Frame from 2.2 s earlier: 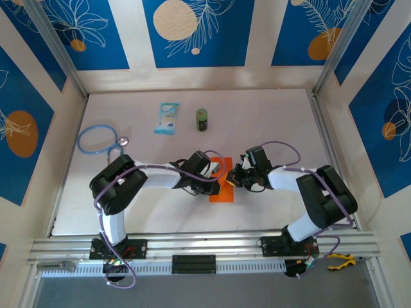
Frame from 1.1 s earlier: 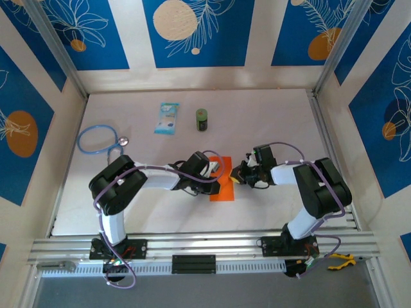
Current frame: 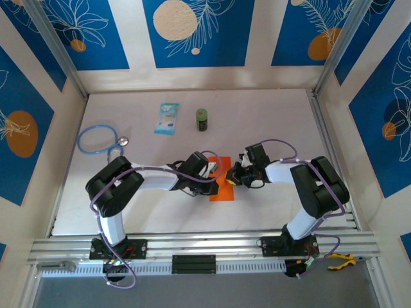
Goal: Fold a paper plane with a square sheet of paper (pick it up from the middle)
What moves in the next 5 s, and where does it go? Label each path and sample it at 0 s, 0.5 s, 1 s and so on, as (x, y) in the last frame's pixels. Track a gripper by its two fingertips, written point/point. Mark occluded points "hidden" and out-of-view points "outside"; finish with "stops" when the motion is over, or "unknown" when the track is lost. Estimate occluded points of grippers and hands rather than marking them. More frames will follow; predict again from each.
robot's left gripper: (217, 192)/(218, 192) (222, 188)/(223, 188) (217, 193)/(218, 193) (209, 202)/(210, 202) (217, 187)/(217, 187) (214, 193)/(214, 193) (214, 193)/(214, 193) (214, 193)/(215, 193) (215, 191)/(215, 191) (217, 176)/(217, 176) (214, 182)/(214, 182)
robot's right gripper: (227, 179)/(227, 179) (227, 179)/(227, 179) (227, 179)/(227, 179) (226, 179)/(226, 179) (226, 179)/(226, 179) (224, 177)/(224, 177) (221, 187)/(221, 187) (230, 176)/(230, 176) (234, 168)/(234, 168) (236, 193)/(239, 195) (232, 193)/(237, 197)

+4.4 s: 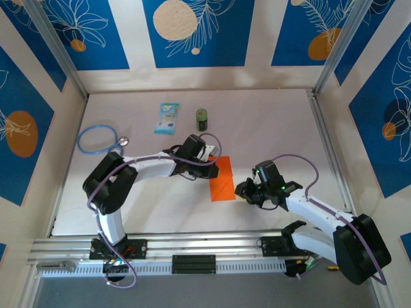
orange folded paper: (221, 178) (221, 178) (221, 178) (221, 178) (221, 178) (221, 178) (220, 178) (220, 178) (226, 175) (241, 174) (246, 179)
robot's left gripper: (218, 175)/(218, 175) (214, 181)/(214, 181) (214, 182)/(214, 182) (214, 182)/(214, 182) (214, 182)/(214, 182) (214, 182)/(214, 182) (214, 182)/(214, 182) (214, 182)/(214, 182) (208, 165)/(211, 165) (190, 167)/(195, 166) (178, 166)/(186, 164)
robot's right gripper: (236, 192)/(239, 195) (233, 193)/(237, 196) (229, 193)/(234, 196) (227, 190)/(235, 196) (225, 191)/(233, 197) (221, 178)/(228, 184) (223, 175)/(228, 180) (225, 177)/(226, 178) (230, 175)/(230, 175) (250, 177)/(250, 177) (258, 179)/(259, 179)

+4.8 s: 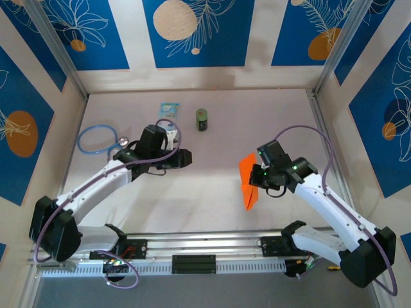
orange folded paper: (250, 180) (240, 179) (230, 178) (220, 178) (216, 177) (215, 177) (206, 182) stops
robot's left gripper: (186, 159)/(192, 159) (170, 167)/(178, 165) (156, 164)/(165, 160) (143, 163)/(153, 158) (161, 167)/(169, 162) (173, 168)/(179, 164) (182, 172)/(188, 168) (184, 177)/(190, 173) (187, 184)/(193, 181) (189, 186)/(193, 183) (190, 187)/(193, 184)
robot's right gripper: (254, 180)/(255, 180) (263, 172)/(263, 172) (239, 171)/(239, 171) (212, 175)/(215, 174) (213, 172)/(218, 173) (221, 176)/(222, 176) (208, 179)/(209, 180) (211, 180)/(213, 181) (210, 184)/(211, 185) stops

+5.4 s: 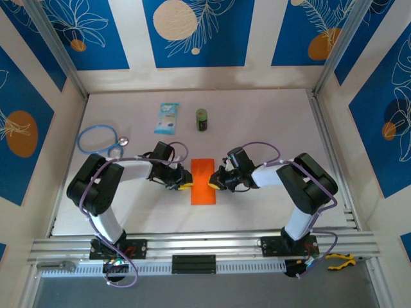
robot's left gripper: (190, 186)/(194, 184) (193, 186)/(195, 185) (193, 185)/(197, 182) (192, 183)/(197, 179) (192, 181)/(196, 178) (193, 177)/(197, 174) (194, 174)/(197, 171) (194, 178)/(198, 175) (193, 178)/(196, 175) (195, 175)/(197, 172) (197, 176)/(199, 173)

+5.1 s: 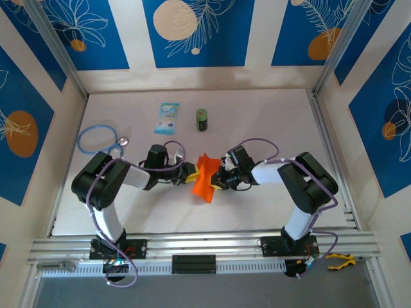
orange folded paper: (207, 179) (207, 179) (206, 179) (206, 179) (202, 179) (199, 179) stops
robot's left gripper: (197, 175)/(199, 172) (199, 176)/(202, 171) (198, 174)/(200, 173) (197, 176)/(197, 176) (192, 178)/(193, 178) stops
robot's right gripper: (211, 184)/(212, 184) (211, 184)/(212, 184) (211, 184)/(212, 184) (211, 182)/(213, 183) (217, 175)/(222, 177) (200, 193)/(210, 186) (190, 198)/(198, 188) (193, 195)/(198, 187) (194, 195)/(199, 189) stops

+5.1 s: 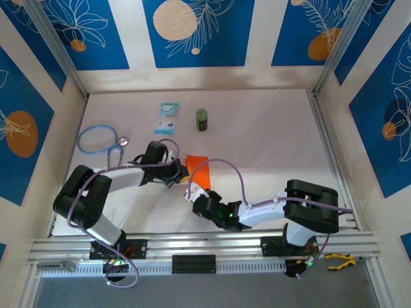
robot's left gripper: (190, 176)/(190, 176) (181, 174)/(187, 169) (175, 171)/(180, 168) (189, 163)/(191, 162) (189, 170)/(190, 170) stops
robot's right gripper: (196, 193)/(199, 190) (199, 192)/(199, 192) (193, 193)/(193, 193) (190, 192)/(190, 192) (192, 193)/(192, 193) (197, 188)/(197, 188) (197, 188)/(197, 188) (200, 187)/(200, 187) stops

